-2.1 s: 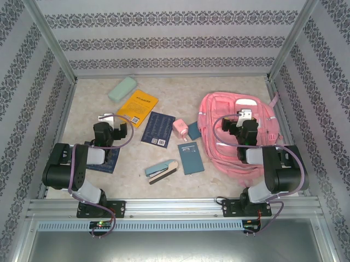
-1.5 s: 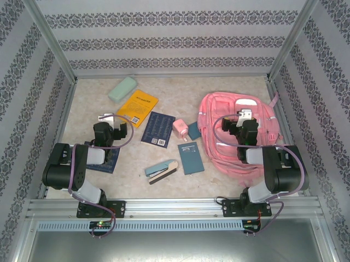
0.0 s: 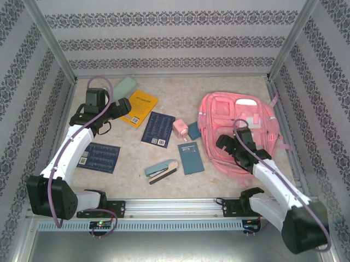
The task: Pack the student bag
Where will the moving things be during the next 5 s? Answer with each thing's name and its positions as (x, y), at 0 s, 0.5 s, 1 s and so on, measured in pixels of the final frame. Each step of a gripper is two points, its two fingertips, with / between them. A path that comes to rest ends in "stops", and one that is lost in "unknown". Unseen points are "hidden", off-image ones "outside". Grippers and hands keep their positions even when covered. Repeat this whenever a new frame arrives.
pink backpack: (240, 134) (223, 120) (209, 109) (209, 109) (208, 108) (206, 106) (204, 105) (204, 105) (204, 105) (201, 105) (199, 105)
navy blue book: (159, 129) (142, 127) (128, 125) stops
orange book: (137, 108) (130, 104) (124, 101) stops
mint green pencil case: (122, 90) (117, 86) (113, 83) stops
pink pencil sharpener: (180, 128) (168, 124) (159, 121) hidden hidden hidden (154, 121) (154, 121) (153, 121) (147, 120) (142, 119)
small teal wallet: (195, 130) (185, 109) (177, 92) (177, 92) (177, 91) (177, 88) stops
teal notebook: (191, 158) (186, 159) (182, 159) stops
robot's left gripper: (109, 112)/(127, 105) (118, 117)/(136, 111) (135, 123)/(153, 120) (163, 131)/(176, 130) (172, 135)/(184, 133) (175, 128)/(175, 128) (164, 122)/(164, 122) (164, 122)/(164, 122) (164, 122)/(164, 122) (158, 120)/(159, 120) (157, 118)/(157, 118)
robot's right gripper: (221, 141)/(238, 151) (187, 123)/(203, 130) (171, 107)/(187, 112) (215, 121)/(231, 124) (226, 133)/(237, 135) (226, 137)/(234, 137) (222, 137)/(227, 137) (218, 138)/(223, 138) (215, 139)/(220, 139) (210, 138)/(216, 137) (210, 137)/(214, 137)

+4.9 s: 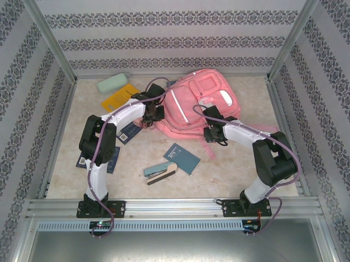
pink backpack: (199, 105) (199, 105) (200, 105) (202, 107) (205, 109) (207, 111) stops
robot's left gripper: (157, 118)/(157, 118) (157, 119)/(157, 119) (157, 119)/(158, 119) (160, 121)/(161, 121) (166, 120)/(166, 120) (163, 121)/(168, 119) (165, 135)/(170, 135) (176, 139)/(180, 140) (176, 140)/(180, 142) (179, 140)/(179, 140) (179, 138)/(179, 138)
robot's right gripper: (210, 137)/(215, 137) (209, 139)/(213, 139) (211, 142)/(213, 141) (197, 140)/(198, 140) (181, 138)/(182, 138) (173, 141)/(179, 140) (186, 136)/(194, 136) (198, 138)/(206, 139) (199, 138)/(207, 139) (198, 139)/(206, 141) (203, 141)/(210, 143)

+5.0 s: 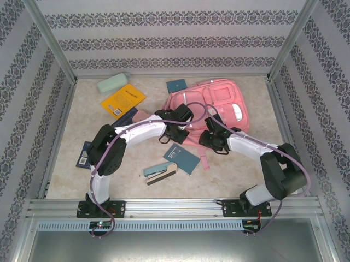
pink backpack: (209, 112) (210, 111) (215, 112) (220, 112) (218, 113) (214, 113) (214, 112) (214, 112) (212, 111) (208, 108) (206, 111)
small teal wallet: (177, 86) (177, 86) (177, 86) (177, 86) (177, 86) (177, 86) (177, 86) (177, 86) (174, 86) (169, 87) (166, 87)
robot's left gripper: (179, 138)/(179, 138) (164, 130)/(164, 130) (173, 129)/(173, 129) (194, 138)/(194, 138) (199, 146)/(200, 146) (197, 149)/(199, 151) (198, 151)/(198, 151) (197, 149)/(197, 149) (180, 131)/(180, 132) (177, 134)/(177, 134) (204, 149)/(205, 149)
robot's right gripper: (203, 141)/(210, 143) (217, 137)/(224, 141) (206, 137)/(213, 139) (219, 146)/(225, 150) (230, 132)/(236, 137) (222, 142)/(229, 147) (216, 141)/(224, 148) (217, 146)/(217, 146) (229, 137)/(229, 137) (232, 130)/(232, 130) (236, 121)/(243, 126)

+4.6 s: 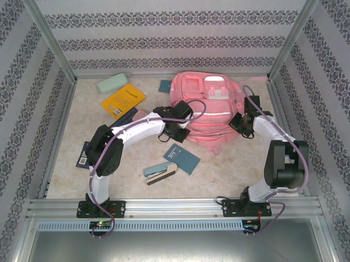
pink backpack: (208, 108) (206, 111) (204, 115) (208, 114) (211, 115) (213, 116) (215, 116) (216, 116) (221, 113) (223, 112) (223, 112)
small teal wallet: (168, 87) (165, 87) (161, 87) (161, 87) hidden hidden hidden (161, 87) stops
robot's left gripper: (181, 138)/(181, 138) (206, 150)/(206, 150) (205, 151)/(205, 151) (190, 141)/(190, 142) (179, 119)/(179, 120) (180, 111)/(180, 111) (166, 108)/(175, 110) (166, 128)/(174, 127) (176, 123)/(183, 122) (160, 111)/(171, 110) (127, 113)/(138, 110)
robot's right gripper: (235, 127)/(235, 127) (233, 127)/(240, 133) (218, 144)/(222, 148) (229, 142)/(229, 142) (229, 139)/(229, 139) (200, 138)/(201, 138) (189, 130)/(197, 131) (213, 131)/(222, 133) (204, 139)/(212, 140) (195, 130)/(204, 131) (186, 129)/(195, 129)

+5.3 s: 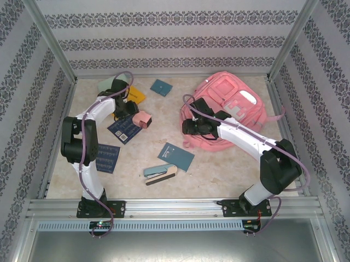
navy blue book: (128, 125) (128, 125) (128, 125) (128, 125) (139, 126) (151, 130) stops
pink pencil sharpener: (142, 119) (153, 123) (157, 126) (157, 126) (161, 128) (172, 125) (172, 125) hidden hidden hidden (169, 110)
robot's left gripper: (127, 116)/(136, 113) (145, 116)/(152, 111) (145, 115)/(152, 111) (117, 122)/(124, 118) (128, 130)/(134, 125) (143, 138)/(149, 133) (141, 139)/(147, 135) (140, 142)/(147, 138) (137, 136)/(144, 132) (134, 135)/(141, 132) (136, 139)/(141, 137)
robot's right gripper: (186, 129)/(195, 129) (186, 128)/(195, 128) (187, 130)/(196, 130) (184, 132)/(193, 132) (179, 135)/(188, 135) (167, 136)/(175, 135) (167, 139)/(175, 138) (163, 117)/(172, 117) (163, 124)/(170, 123) (164, 139)/(170, 139) (168, 139)/(170, 139)

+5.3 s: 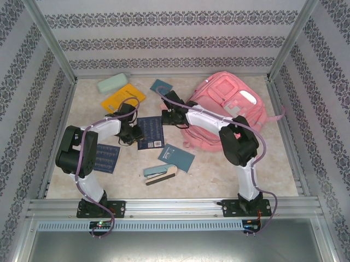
navy blue book: (150, 133) (154, 133) (153, 133) (153, 133) (153, 134) (152, 134) (152, 133) (152, 132) (156, 125) (165, 109) (170, 99)
robot's left gripper: (137, 141)/(142, 139) (141, 142)/(146, 140) (137, 139)/(143, 136) (139, 138)/(144, 136) (139, 140)/(144, 138) (139, 140)/(144, 138) (139, 140)/(144, 138) (140, 139)/(145, 137) (139, 138)/(147, 135) (143, 118)/(152, 107) (154, 98)/(159, 86)
robot's right gripper: (167, 120)/(168, 120) (166, 109)/(168, 109) (166, 119)/(171, 119) (164, 129)/(171, 130) (162, 132)/(169, 133) (159, 132)/(165, 134) (157, 131)/(161, 133) (153, 134)/(158, 136) (157, 135)/(159, 135) (172, 110)/(173, 111) (174, 104)/(175, 105)

